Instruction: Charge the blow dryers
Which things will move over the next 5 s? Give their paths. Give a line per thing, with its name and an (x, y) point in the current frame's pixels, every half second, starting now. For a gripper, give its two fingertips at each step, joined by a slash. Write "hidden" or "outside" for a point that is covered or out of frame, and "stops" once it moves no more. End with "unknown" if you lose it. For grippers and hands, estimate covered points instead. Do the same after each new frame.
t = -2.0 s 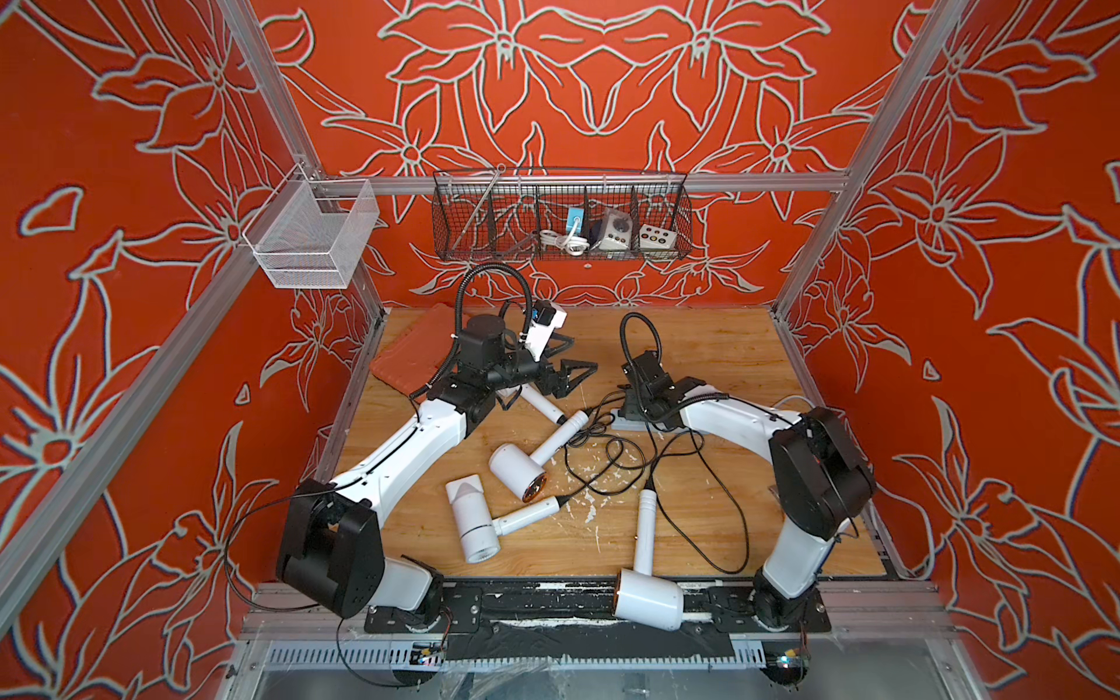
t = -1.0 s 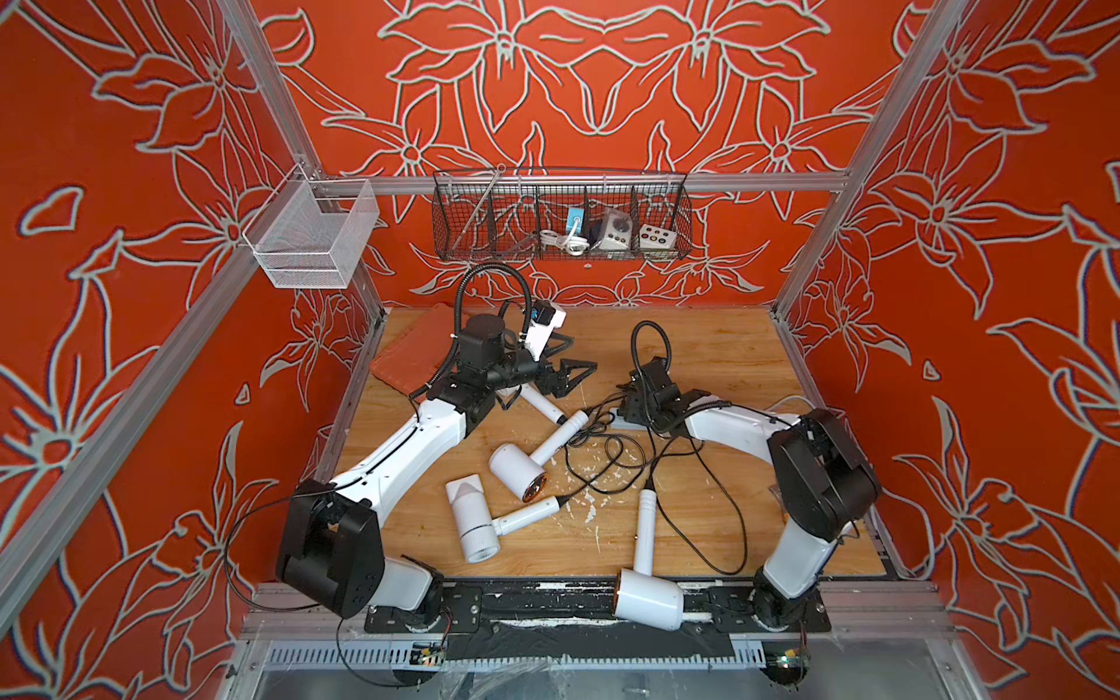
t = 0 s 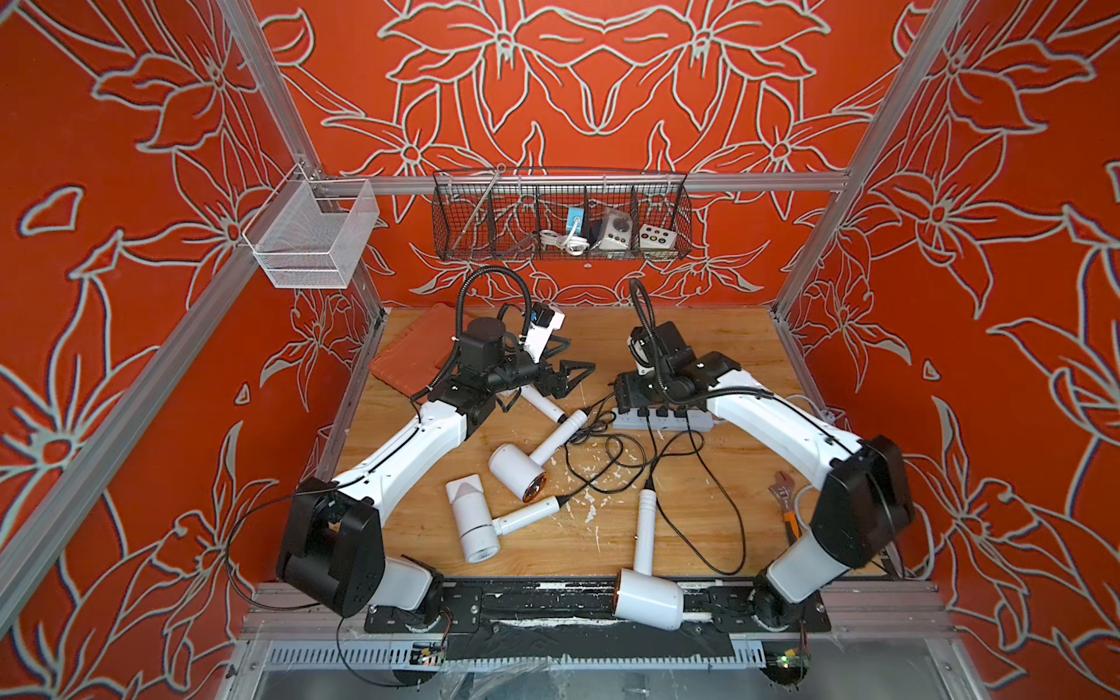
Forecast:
right gripper: (616, 406)/(616, 392) (604, 399)/(600, 387) (606, 403)/(601, 392) (609, 408)/(602, 397) (613, 408)/(609, 397) (616, 409)/(617, 397) (621, 409)/(623, 397) (627, 413)/(628, 401) (628, 413)/(628, 401) (634, 411)/(633, 399) (642, 405)/(639, 392)

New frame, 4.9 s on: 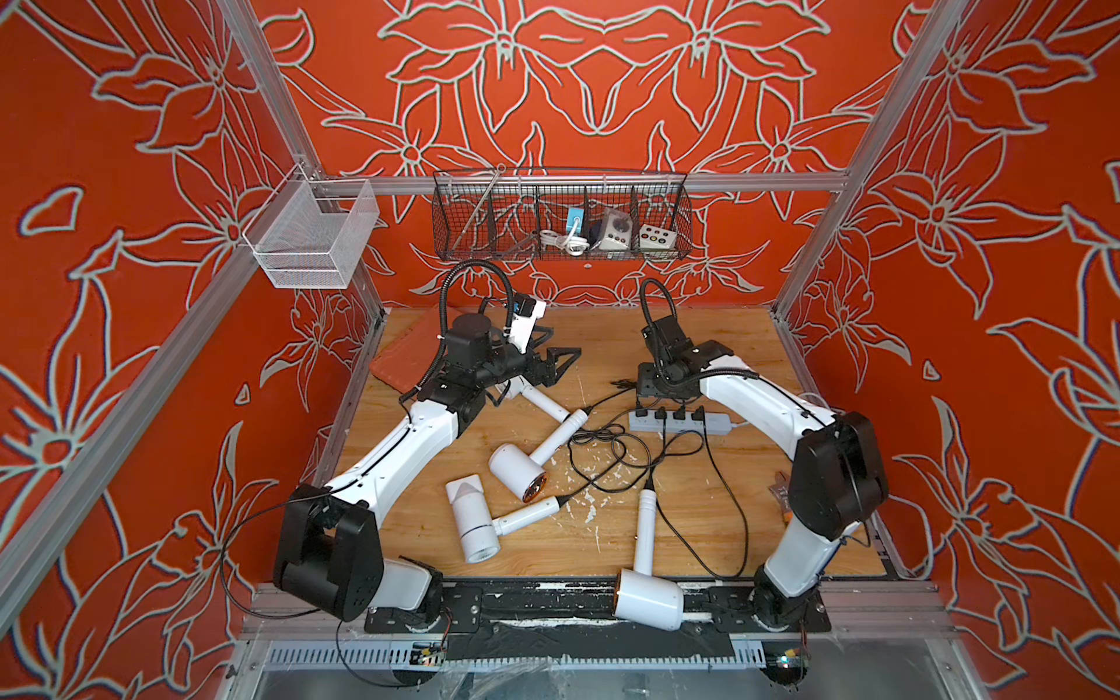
right gripper: (642, 397)/(639, 385) (642, 436)/(641, 422) (634, 434)/(633, 420) (629, 431)/(629, 418) (626, 428)/(626, 416) (626, 426)/(626, 413) (628, 422)/(628, 410) (624, 418)/(626, 406) (615, 416)/(619, 404) (612, 415)/(614, 403) (591, 420)/(591, 408)

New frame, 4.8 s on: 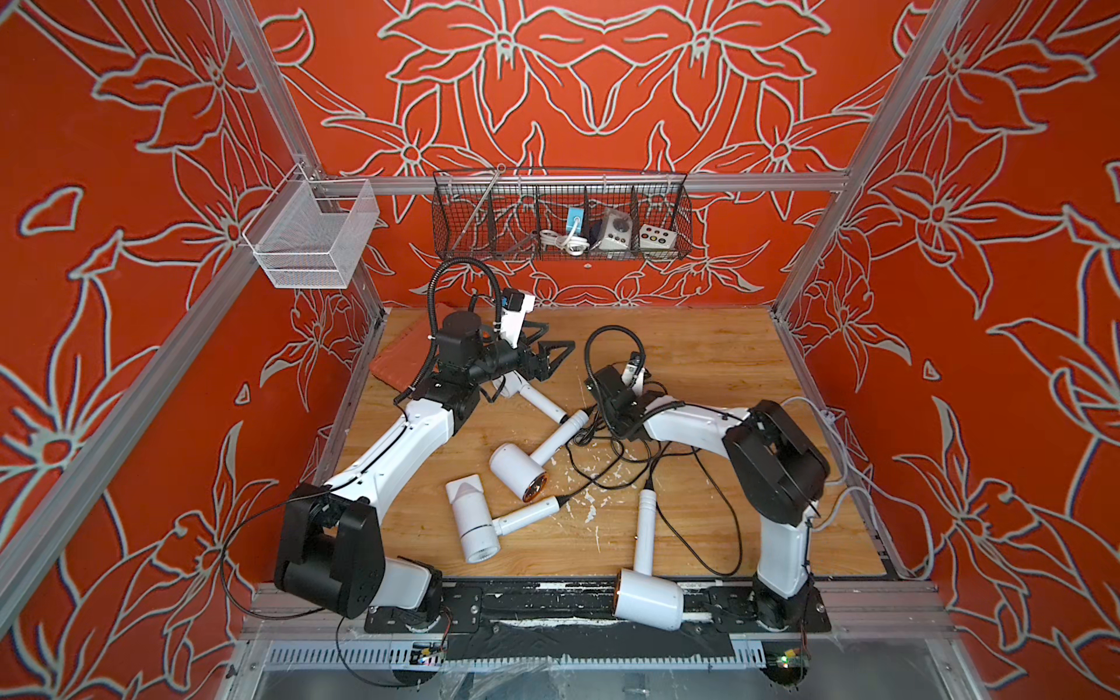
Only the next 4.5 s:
left gripper: (574, 343)/(548, 325) (572, 341)/(545, 325) (571, 340)/(543, 324) (568, 339)/(540, 324) (566, 339)/(538, 324) (560, 347)/(529, 331) (541, 356)/(503, 344) (494, 409)/(460, 403) (482, 418)/(450, 414) (490, 415)/(459, 409)
right gripper: (593, 422)/(593, 409) (588, 419)/(588, 406) (582, 415)/(582, 402) (585, 420)/(584, 406) (578, 427)/(576, 412) (648, 414)/(650, 392) (719, 415)/(721, 384) (722, 430)/(749, 415) (717, 409)/(750, 403) (714, 409)/(745, 401)

